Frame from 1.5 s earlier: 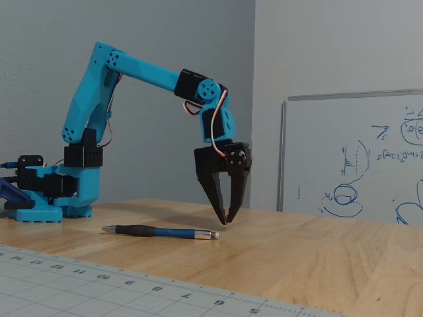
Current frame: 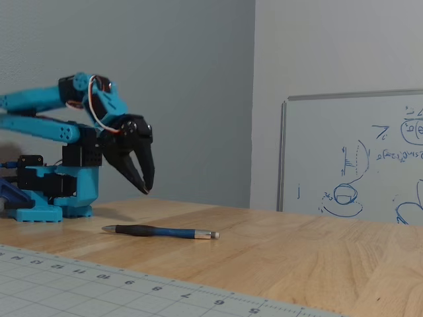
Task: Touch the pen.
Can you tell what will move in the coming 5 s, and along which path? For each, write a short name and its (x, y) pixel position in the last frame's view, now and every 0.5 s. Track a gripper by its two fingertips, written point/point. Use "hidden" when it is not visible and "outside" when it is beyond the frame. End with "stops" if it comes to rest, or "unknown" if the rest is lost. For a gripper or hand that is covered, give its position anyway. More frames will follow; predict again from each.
gripper: (150, 192)/(150, 191) (185, 195)/(185, 195) (182, 223)/(182, 223) (183, 229)/(184, 229) (182, 233)/(182, 233) (193, 223)/(194, 223) (193, 225)/(193, 225) (192, 225)/(192, 225) (187, 229)/(187, 229) stops

